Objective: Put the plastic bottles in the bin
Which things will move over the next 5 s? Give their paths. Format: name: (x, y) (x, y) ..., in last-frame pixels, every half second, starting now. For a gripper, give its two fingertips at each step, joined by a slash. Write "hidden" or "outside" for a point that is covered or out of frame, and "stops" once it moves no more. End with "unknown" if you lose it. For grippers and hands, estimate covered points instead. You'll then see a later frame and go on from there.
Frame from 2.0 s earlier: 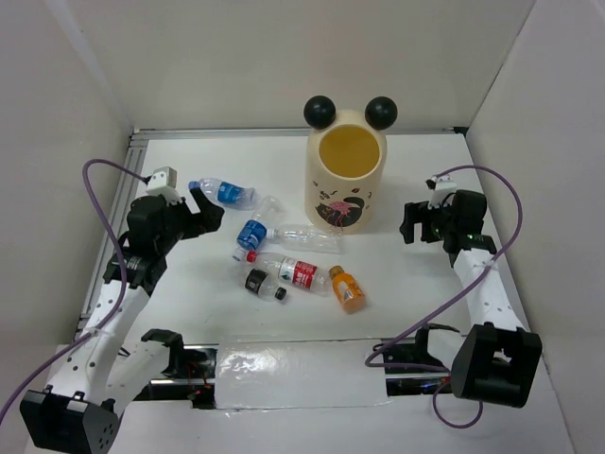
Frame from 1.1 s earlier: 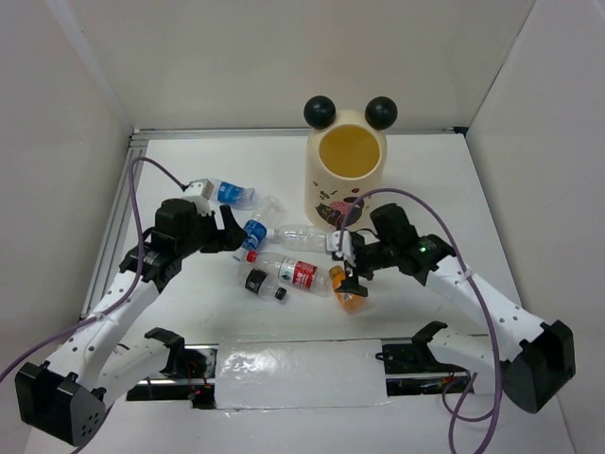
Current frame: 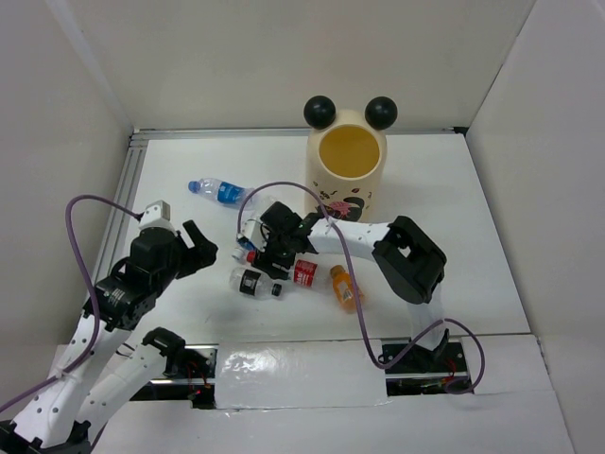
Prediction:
red-label bottle: (288, 270) (287, 219) (308, 162) (341, 141) (352, 158) hidden hidden hidden hidden hidden hidden
small black-label bottle: (255, 284) (253, 296) (251, 307) (251, 306) (251, 306) (273, 266) (320, 186) hidden hidden hidden hidden
orange bottle: (347, 289) (347, 289) (347, 289) (347, 289) (347, 289) (347, 289) (347, 289) (347, 289) (347, 289) (347, 289) (336, 265)
robot's left gripper: (188, 255)/(216, 245) (210, 282)/(231, 266) (227, 297)/(246, 274) (233, 305)/(254, 283) (233, 312)/(257, 292) (246, 301)/(260, 293) (306, 199)/(322, 197) (331, 125)/(350, 127) (333, 129)/(370, 134) (249, 177)/(289, 173) (221, 255)/(255, 247)
robot's right gripper: (273, 277)/(278, 256) (269, 275)/(271, 259) (291, 160)/(291, 135) (323, 151)/(321, 127) (329, 165)/(324, 126) (352, 172)/(352, 160) (379, 218)/(383, 208) (380, 255)/(387, 242) (361, 278)/(366, 254) (341, 286)/(349, 268) (335, 291)/(349, 275)

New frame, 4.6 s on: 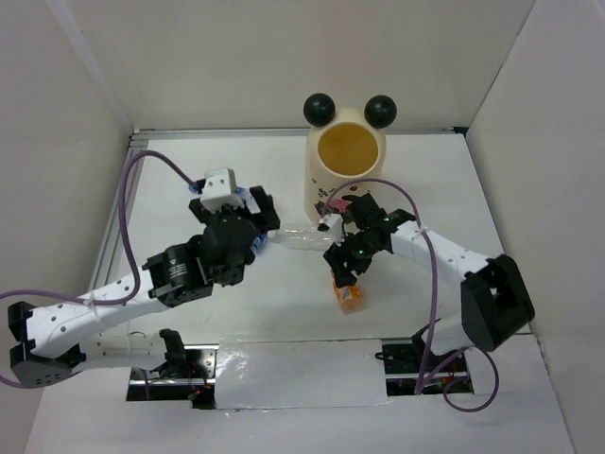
orange bottle: (347, 289) (334, 260) (321, 230) (330, 169) (344, 151) hidden hidden hidden hidden hidden hidden
blue-label bottle with white cap: (259, 228) (259, 228) (259, 228) (259, 227) (259, 225) (267, 214) (295, 182) (322, 149) (342, 111) (359, 111) (354, 123)
robot's left gripper: (233, 202)/(271, 195) (220, 259)/(254, 250) (225, 242)/(256, 235) (237, 238)/(265, 242) (237, 235)/(264, 239) (241, 235)/(264, 239) (257, 223)/(280, 229) (302, 170)/(325, 179) (330, 116)/(355, 128) (342, 128)/(366, 138) (340, 128)/(366, 137)
robot's right gripper: (337, 286)/(348, 270) (337, 290)/(347, 278) (309, 255)/(311, 236) (324, 166)/(329, 142) (330, 155)/(339, 127) (335, 151)/(350, 115) (379, 154)/(381, 153) (390, 182)/(402, 172) (388, 195)/(399, 186) (388, 201)/(399, 193) (389, 205)/(401, 196)

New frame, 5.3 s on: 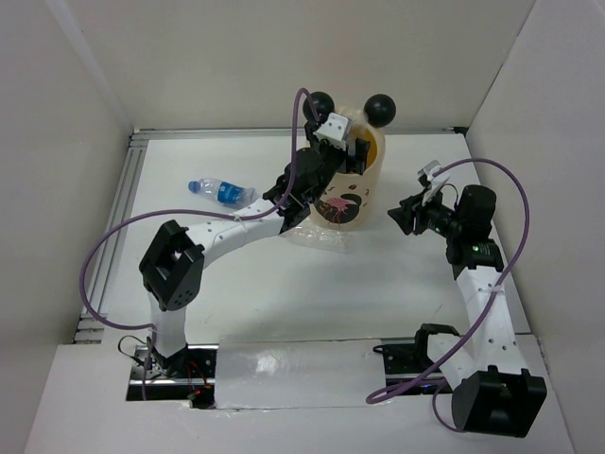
clear unlabelled bottle: (312, 236) (312, 236) (312, 236) (313, 238) (314, 245) (314, 248) (325, 211) (339, 176) hidden hidden hidden
robot's left gripper: (337, 130)/(368, 142) (331, 143)/(363, 158) (220, 224)/(249, 218) (199, 266)/(226, 252) (201, 267)/(228, 249) (188, 232)/(204, 206) (207, 218)/(220, 191) (216, 215)/(229, 190) (221, 197)/(235, 173) (224, 205)/(238, 184) (230, 192)/(235, 184)
robot's right gripper: (389, 210)/(401, 202) (376, 233)/(393, 208) (311, 272)/(311, 239) (282, 240)/(286, 210) (302, 250)/(303, 228) (302, 261)/(298, 240) (310, 178)/(308, 147) (338, 166)/(336, 128) (385, 178)/(393, 132) (392, 189)/(403, 148) (392, 192)/(402, 151)

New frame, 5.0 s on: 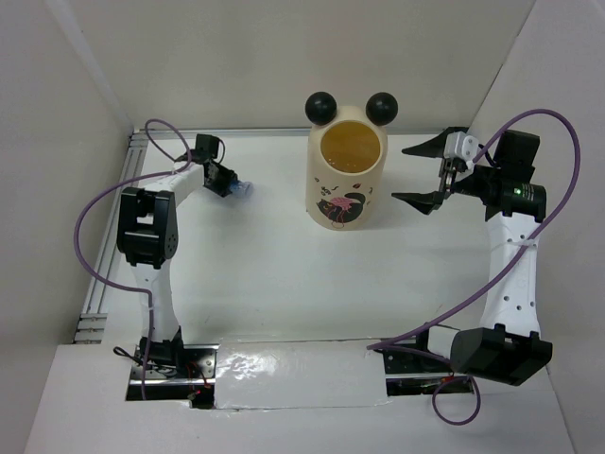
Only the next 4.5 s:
blue-label bottle with blue cap: (224, 181) (244, 167) (292, 166) (319, 167) (335, 177) (341, 171) (345, 164) (345, 163) (351, 156) (354, 161)
robot's left gripper: (230, 192)/(235, 184) (244, 183)/(250, 178) (288, 192)/(289, 192) (302, 167)/(308, 167) (326, 196)/(332, 191) (331, 184)/(337, 177) (336, 177)/(341, 168) (335, 174)/(345, 157) (333, 176)/(349, 148) (304, 177)/(324, 169)
robot's right gripper: (392, 192)/(402, 151) (389, 206)/(398, 167) (385, 215)/(393, 183) (385, 219)/(393, 187) (385, 222)/(393, 190) (384, 227)/(391, 194) (382, 234)/(389, 200) (382, 236)/(389, 202) (382, 237)/(389, 203) (389, 224)/(401, 197)

